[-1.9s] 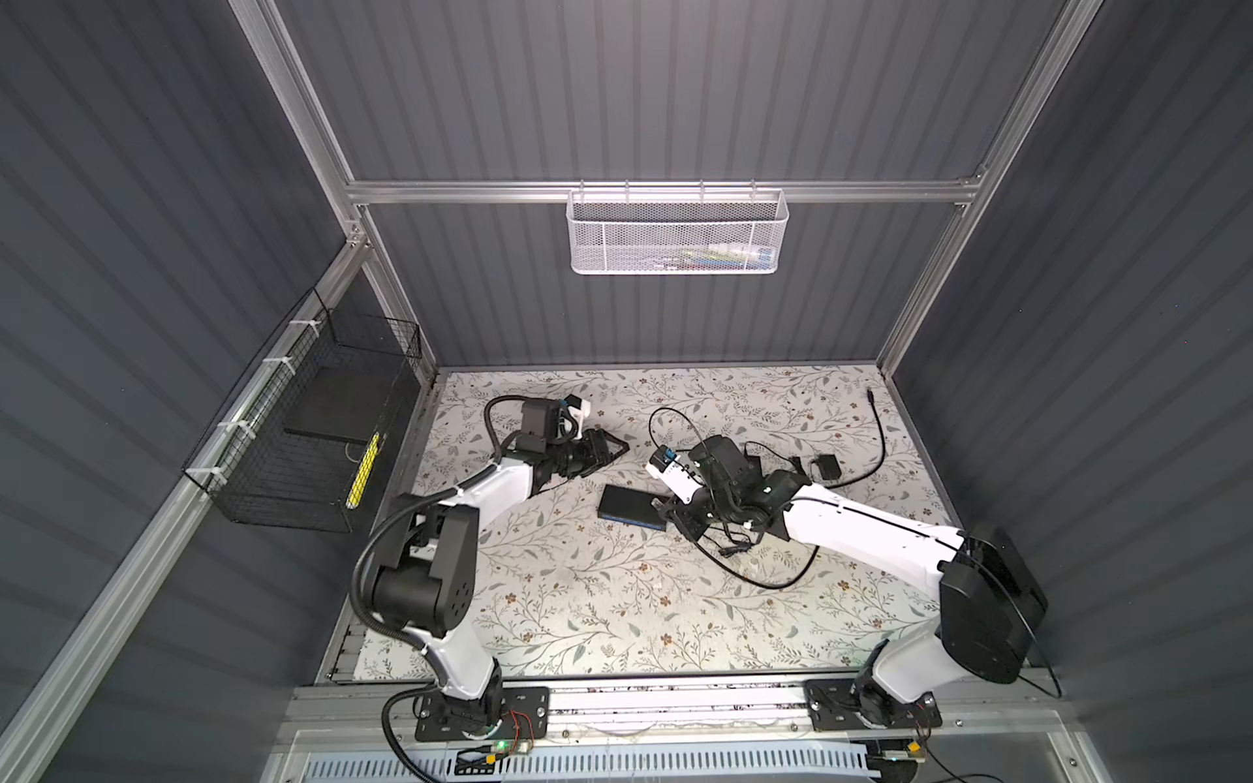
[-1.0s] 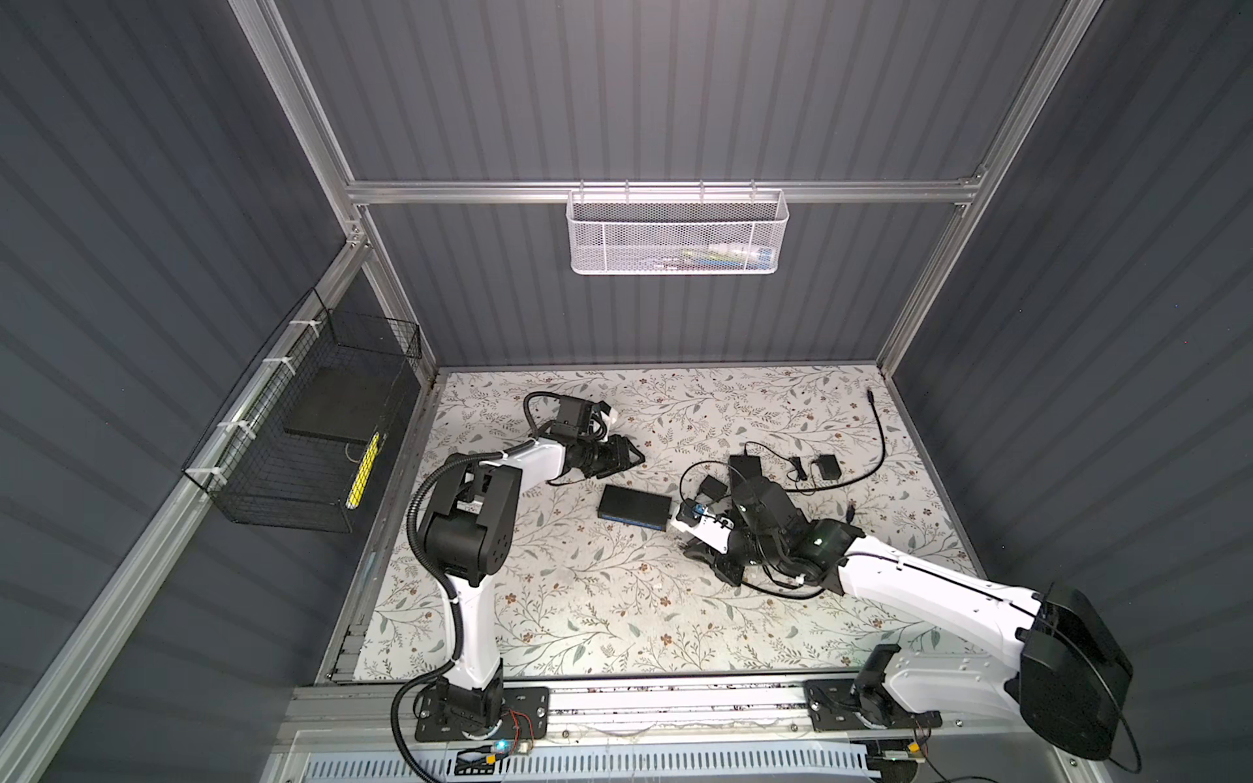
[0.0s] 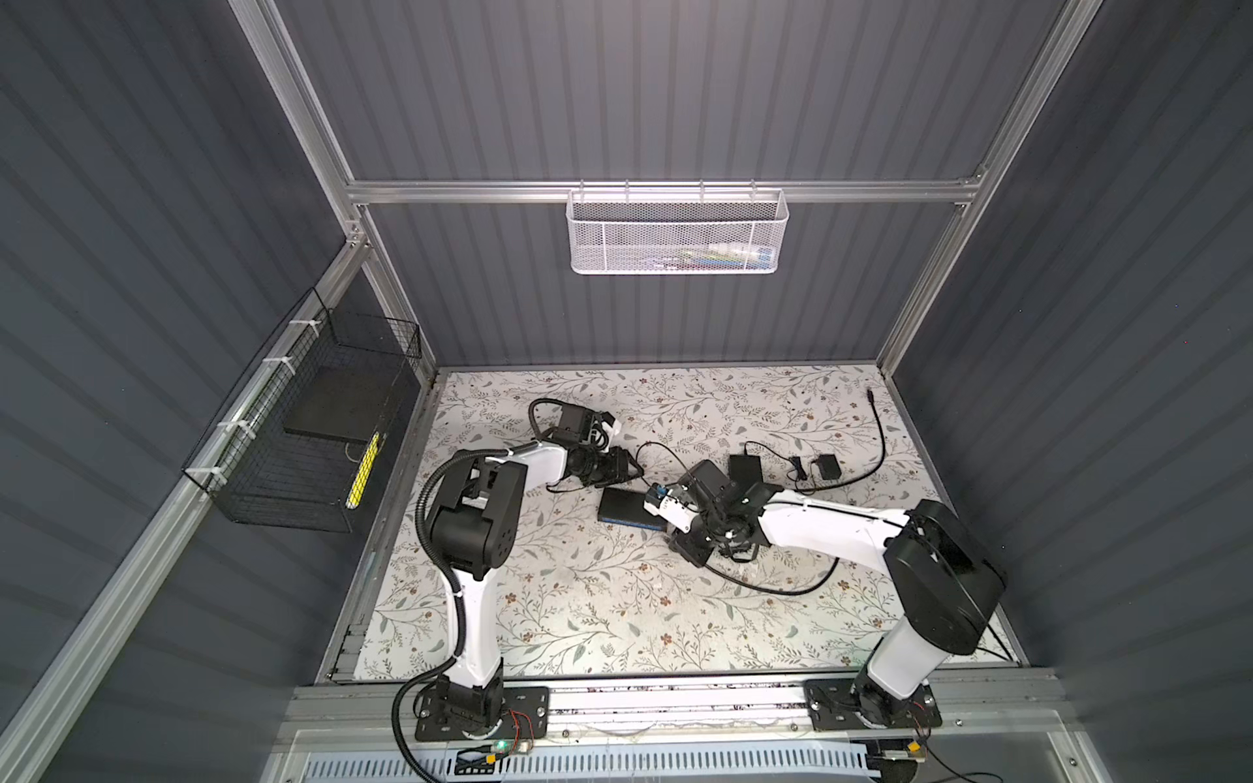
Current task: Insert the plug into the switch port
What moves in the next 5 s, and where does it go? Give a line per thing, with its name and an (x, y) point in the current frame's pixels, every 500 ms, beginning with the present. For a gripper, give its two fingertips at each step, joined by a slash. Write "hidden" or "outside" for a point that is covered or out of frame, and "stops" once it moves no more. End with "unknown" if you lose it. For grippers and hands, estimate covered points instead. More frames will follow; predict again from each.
black network switch: (632, 509) (631, 515) (628, 522) stops
black cable with plug: (775, 591) (774, 593) (771, 593) (767, 605) stops
robot's left gripper: (628, 477)/(643, 473) (621, 494)/(637, 491) (619, 500)/(635, 496) (617, 505)/(633, 500) (615, 521)/(631, 516) stops

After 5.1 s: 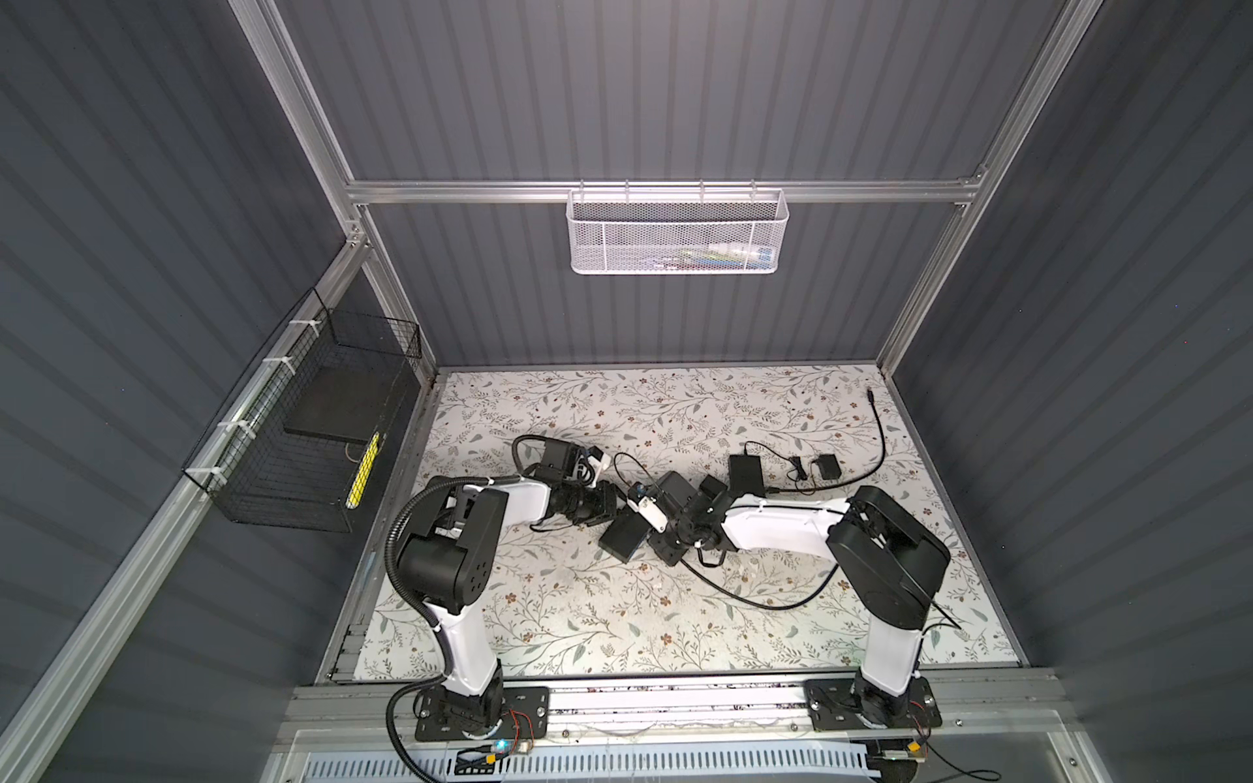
robot's left gripper: (623, 514)/(636, 509) (626, 514)/(639, 510) (628, 513)/(642, 508) (621, 512)/(636, 509) (620, 512)/(630, 511) (627, 512)/(635, 511) (631, 508)/(637, 508) (635, 505)/(640, 504) (636, 501)/(640, 501) (624, 501)/(634, 499) (596, 491)/(609, 487)
robot's right gripper: (654, 542)/(658, 539) (655, 545)/(658, 541) (654, 540)/(658, 536) (653, 541)/(657, 537) (656, 545)/(659, 541) (655, 544)/(658, 540) (655, 543)/(658, 539) (654, 541)/(657, 537) (654, 537)/(657, 533) (658, 538)/(662, 534) (673, 540)/(683, 529)

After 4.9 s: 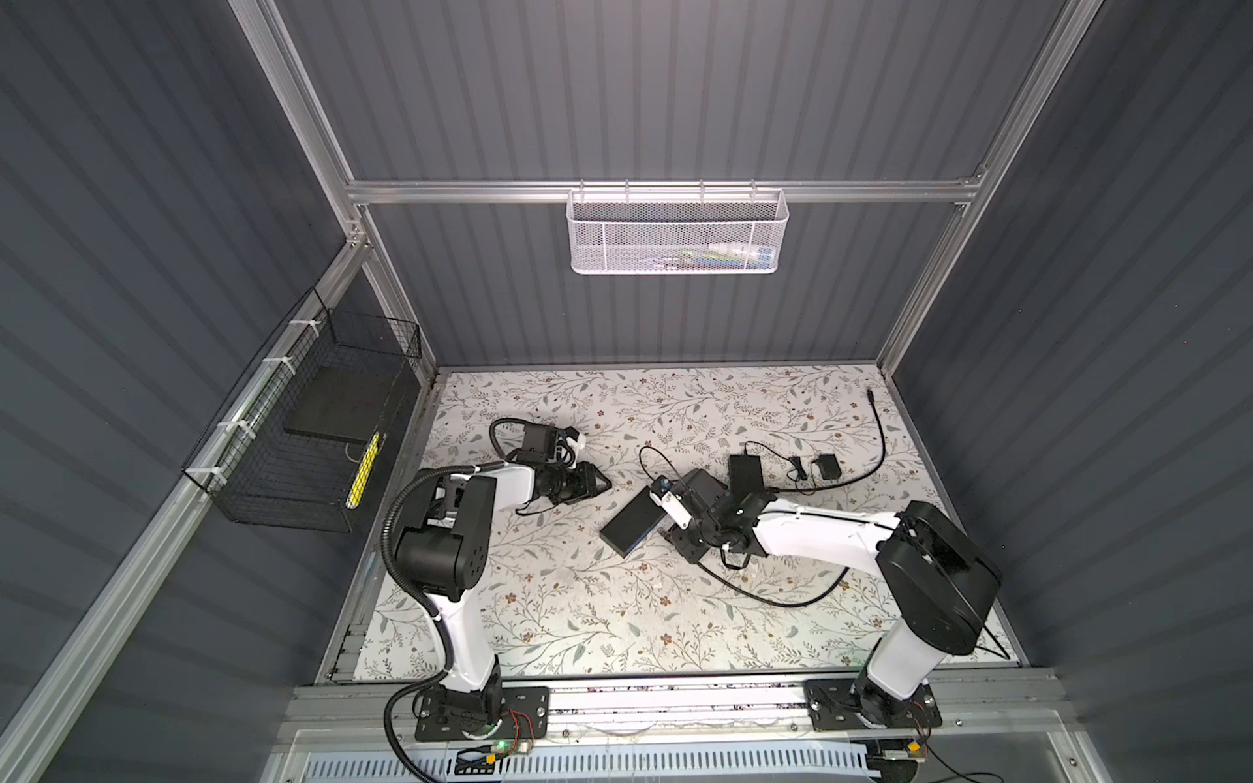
robot's left gripper: (597, 490)/(610, 486) (598, 502)/(611, 497) (606, 506)/(620, 502) (609, 509)/(624, 505) (618, 515)/(634, 512) (622, 514)/(636, 512) (628, 510)/(640, 508) (634, 506)/(644, 505) (637, 501)/(647, 501) stops

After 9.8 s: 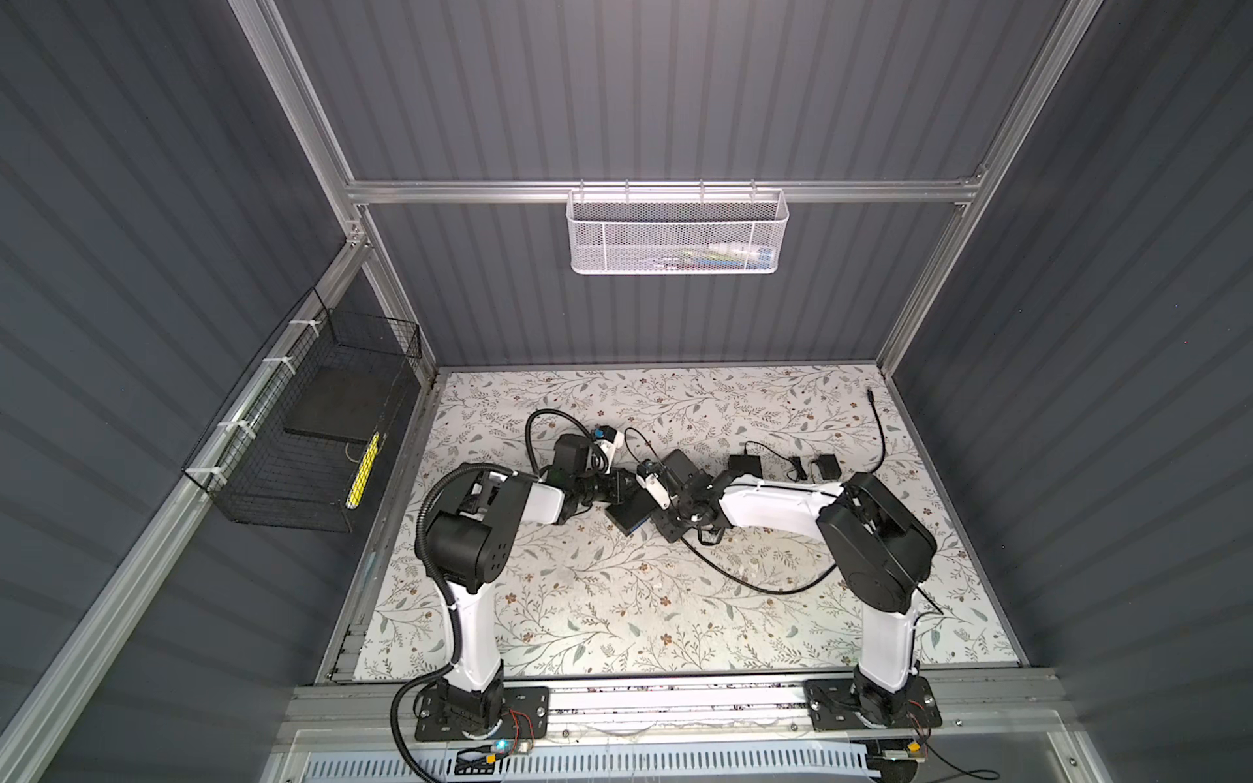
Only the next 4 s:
robot's left gripper: (640, 488)/(644, 489) (642, 489)/(646, 489) (638, 487)/(645, 487) (625, 478)/(643, 477) (559, 433)/(594, 431) (454, 510)/(496, 494) (471, 491)/(512, 481) (477, 478)/(522, 471) (477, 478)/(522, 471)
robot's right gripper: (660, 519)/(663, 517) (663, 520)/(666, 518) (661, 518)/(665, 514) (668, 494)/(687, 481) (739, 484)/(786, 471) (837, 470)/(890, 485) (827, 463)/(877, 473) (820, 460)/(869, 467) (820, 459)/(869, 466)

